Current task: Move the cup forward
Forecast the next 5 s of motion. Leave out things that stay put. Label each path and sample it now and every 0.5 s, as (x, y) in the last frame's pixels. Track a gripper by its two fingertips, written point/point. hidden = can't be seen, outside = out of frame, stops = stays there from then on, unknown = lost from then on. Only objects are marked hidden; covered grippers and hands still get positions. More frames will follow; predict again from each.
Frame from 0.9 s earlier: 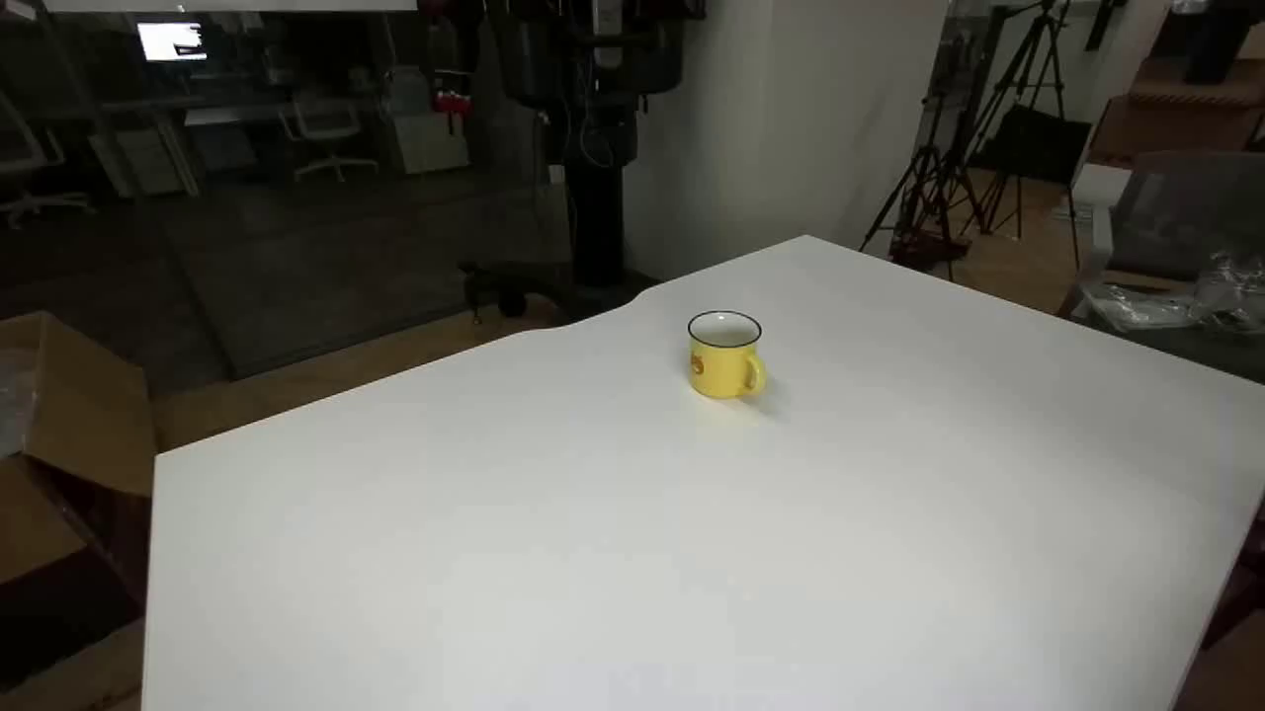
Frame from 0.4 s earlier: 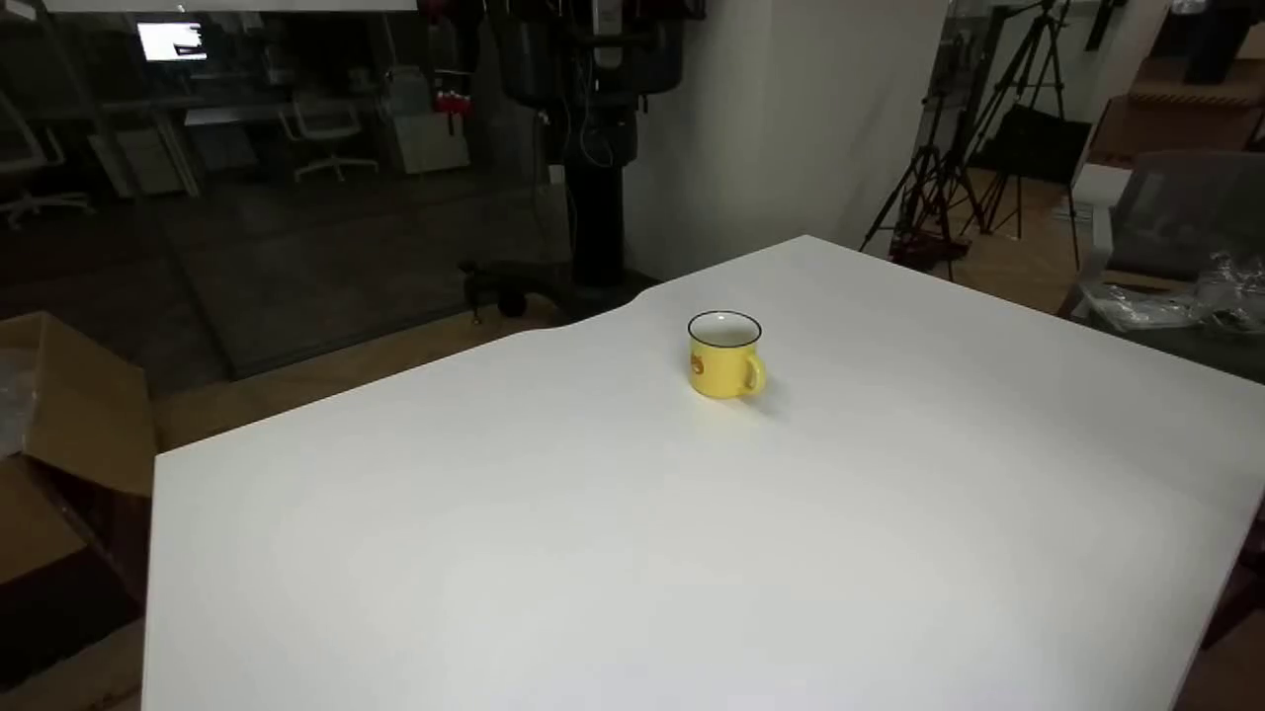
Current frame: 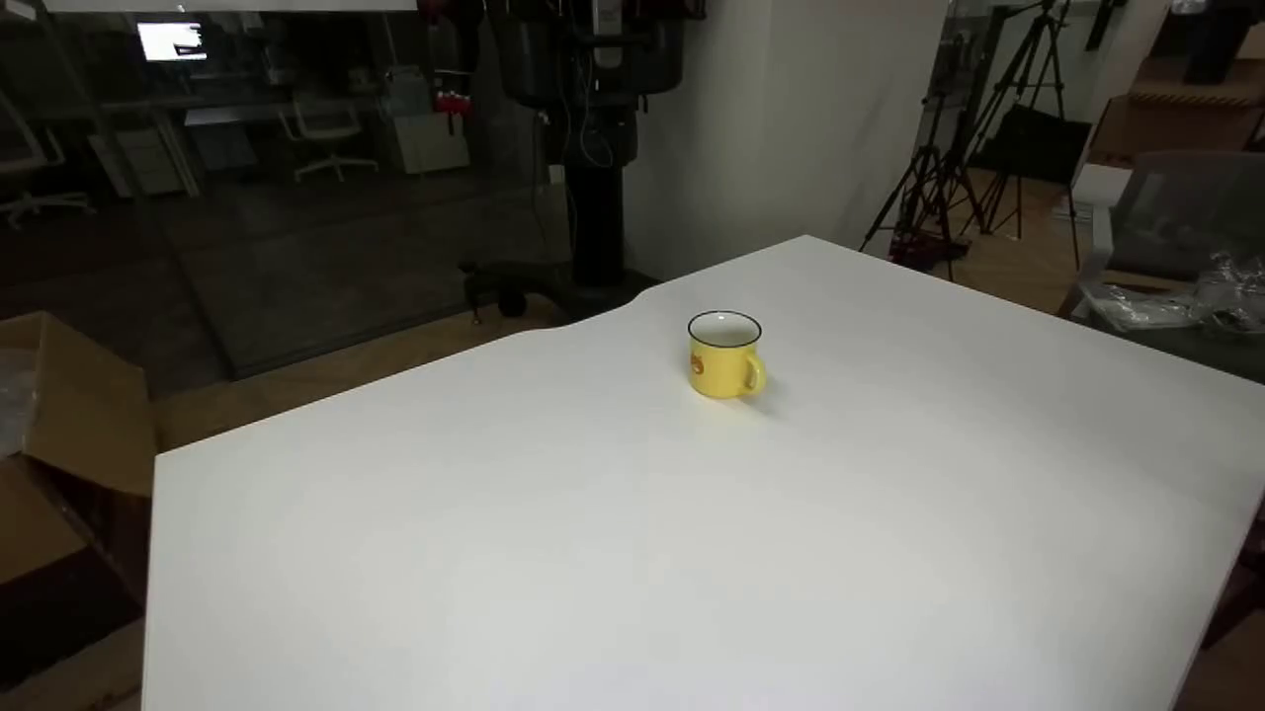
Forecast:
gripper: (1201, 79)/(1173, 56) (1153, 81)/(1116, 67) (1053, 131)/(1005, 156) (1051, 136)/(1005, 162) (938, 172)/(905, 204) (842, 210)/(804, 227) (784, 218)/(736, 231) (761, 247)/(712, 259) (760, 297)/(716, 315) (764, 308)/(722, 328) (765, 320)/(730, 341)

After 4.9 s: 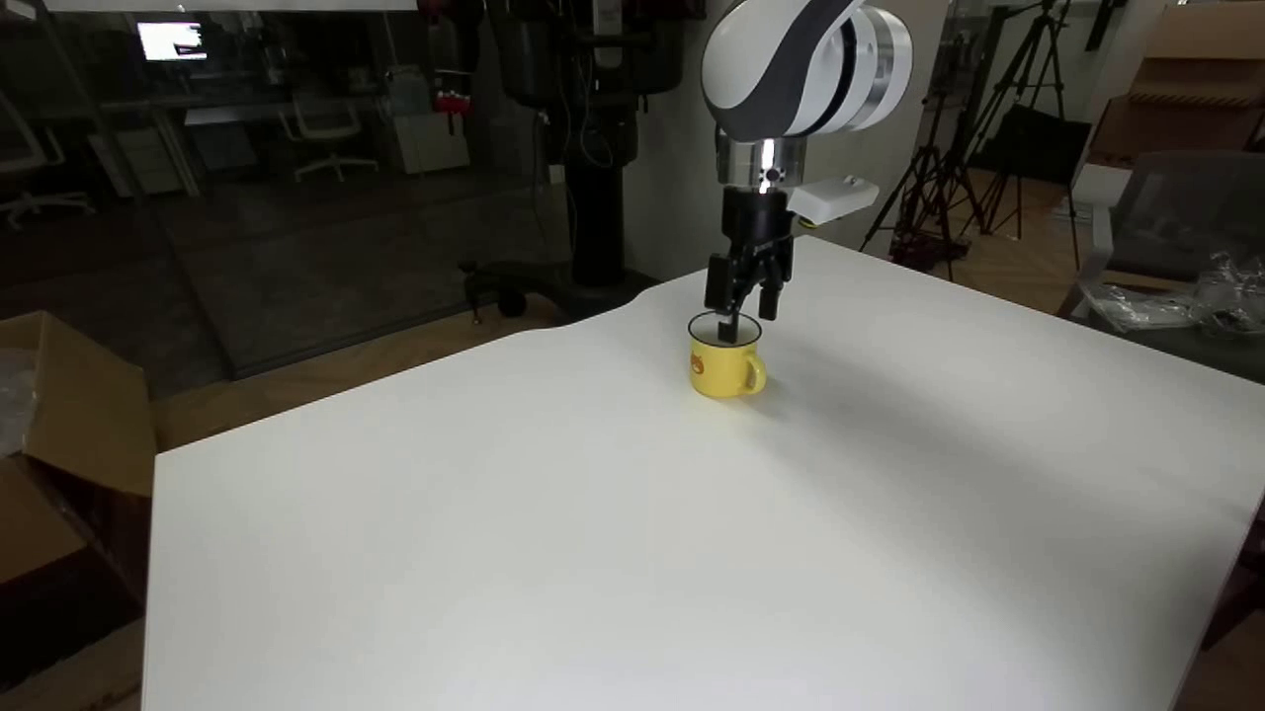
yellow mug: (725, 355) (725, 355) (725, 355) (725, 355) (723, 353) (714, 351) (706, 350) (701, 359) (696, 393) (709, 439) (734, 473)
gripper: (765, 319)/(728, 341) (759, 322)/(727, 345) (748, 322)/(716, 346) (719, 333)/(687, 356) (705, 357)/(687, 370) (689, 366)/(686, 368) (687, 366)/(683, 369) (681, 371)/(678, 374) (666, 414)/(662, 417) (653, 437)/(647, 441) (700, 498)/(694, 503)

